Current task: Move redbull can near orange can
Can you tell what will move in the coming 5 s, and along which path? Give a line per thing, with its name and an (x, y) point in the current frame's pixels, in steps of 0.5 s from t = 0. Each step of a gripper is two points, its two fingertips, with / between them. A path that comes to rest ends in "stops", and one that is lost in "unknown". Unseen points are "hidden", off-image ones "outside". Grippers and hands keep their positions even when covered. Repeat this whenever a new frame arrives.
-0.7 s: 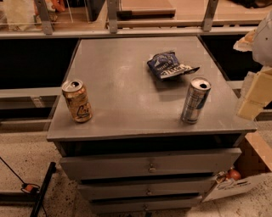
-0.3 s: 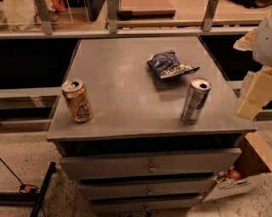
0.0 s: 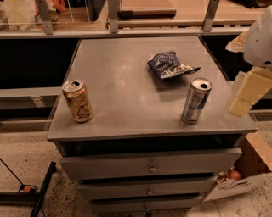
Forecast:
silver and blue Red Bull can: (196, 100) (196, 100) (196, 100) (195, 100) (194, 98) (183, 91) (173, 85) (156, 80) (133, 86) (118, 93) (110, 98)
robot gripper: (231, 113)/(226, 49) (216, 111)/(212, 56) (205, 110)/(202, 62) (197, 107)/(195, 69) (191, 100)/(191, 78) (181, 93)/(179, 72) (171, 86)/(166, 65) (154, 82)/(149, 61) (131, 88)/(125, 67) (115, 96)/(109, 74) (108, 101)/(102, 80)

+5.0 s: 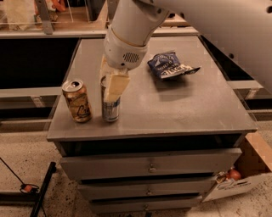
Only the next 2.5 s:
silver and blue Red Bull can: (110, 98) (109, 101) (107, 102) stops
robot gripper: (108, 101)/(102, 80) (106, 104)/(99, 82) (104, 105)/(97, 83) (103, 106)/(96, 84) (103, 105)/(96, 84) (109, 113)/(95, 74)

